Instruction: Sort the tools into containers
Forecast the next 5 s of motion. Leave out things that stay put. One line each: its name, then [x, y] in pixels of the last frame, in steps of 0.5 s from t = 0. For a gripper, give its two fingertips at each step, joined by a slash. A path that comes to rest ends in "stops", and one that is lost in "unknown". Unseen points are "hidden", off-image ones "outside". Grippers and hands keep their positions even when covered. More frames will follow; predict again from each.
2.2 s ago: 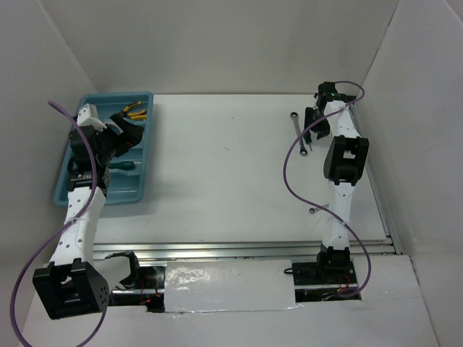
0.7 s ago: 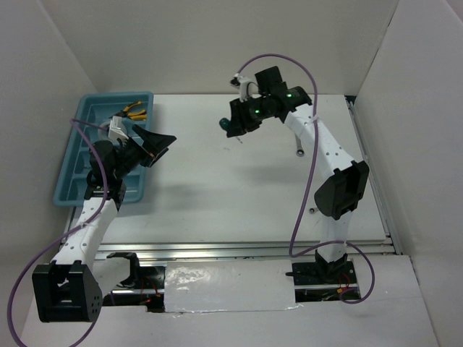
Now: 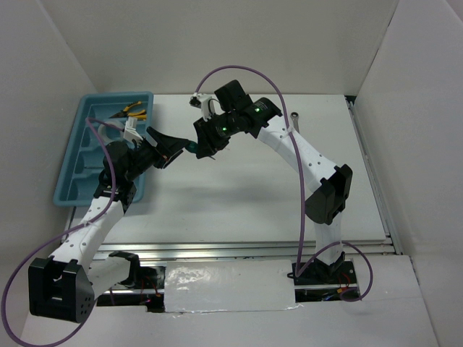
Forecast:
stubby green screwdriver: [198, 150] [196, 153] [192, 150] hidden hidden hidden [96, 166] [96, 166] hidden hidden hidden
robot's left gripper: [182, 150]/[189, 140] [191, 151]/[194, 144] [186, 147]/[190, 143] [107, 119]/[118, 125] [103, 145]/[104, 155] [110, 152]/[109, 161] [107, 142]/[108, 162] [102, 107]/[119, 122] [152, 145]/[166, 166] [166, 153]/[177, 174] [168, 154]/[179, 174]
robot's right gripper: [197, 156]/[202, 152] [196, 161]/[201, 157] [193, 162]/[205, 151] [236, 136]/[251, 131] [227, 146]/[242, 139] [227, 147]/[241, 140] [227, 148]/[242, 141] [269, 141]/[280, 138] [332, 202]/[338, 196] [326, 204]/[328, 193] [321, 211]/[320, 199]

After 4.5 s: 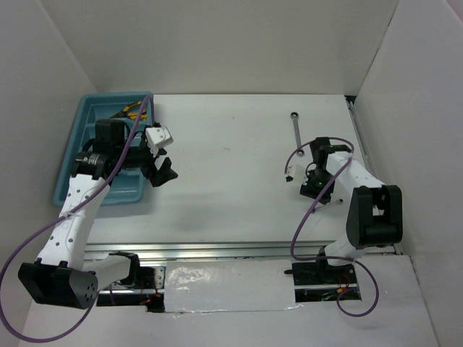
small silver wrench: [326, 206] [326, 206] [326, 205] [301, 192] [262, 182] [226, 168] [209, 162] [200, 163] [140, 160] [107, 174] [112, 192]
robot's left gripper: [167, 153]/[178, 174] [168, 154]/[179, 175] [169, 154]/[180, 174] [165, 155]/[179, 172] [176, 174]/[189, 181] [193, 174]/[204, 177] [197, 166]/[207, 167] [204, 167]/[206, 167] [151, 156]/[151, 156] [104, 176]/[104, 176] [104, 180]/[108, 167]
robot's right gripper: [324, 204]/[326, 193] [321, 210]/[320, 198] [322, 207]/[321, 197] [309, 200]/[309, 200] [261, 184]/[261, 184] [220, 157]/[220, 157] [205, 158]/[205, 158] [198, 162]/[198, 162] [213, 140]/[224, 137] [239, 141]/[251, 138] [256, 133]/[268, 132]

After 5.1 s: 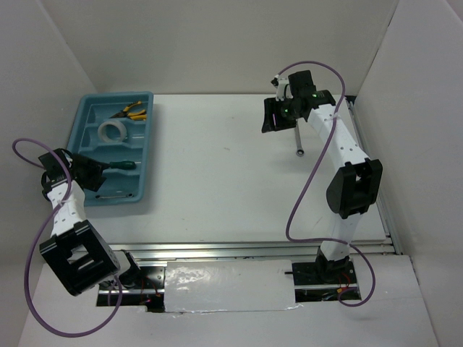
large silver wrench: [297, 134] [297, 134] [297, 134] [281, 144] [239, 161] [215, 177] [201, 180] [182, 175] [120, 174] [102, 178] [110, 180]
robot's left gripper: [105, 177]/[109, 164] [126, 146]/[137, 139] [128, 147]/[139, 140] [137, 146]/[147, 142] [175, 183]/[186, 178] [193, 186]/[200, 176] [203, 183]/[204, 181] [187, 167]/[187, 167] [87, 156]/[87, 156] [101, 183]/[101, 183] [105, 182]/[106, 177]
robot's right gripper: [263, 131]/[275, 129] [294, 141]/[302, 140] [297, 146]/[303, 144] [294, 154]/[295, 154] [249, 170]/[250, 169] [224, 186]/[225, 185] [207, 189]/[209, 188] [202, 179]/[206, 177] [245, 156]/[249, 155] [245, 158]/[249, 157] [245, 160]/[249, 159]

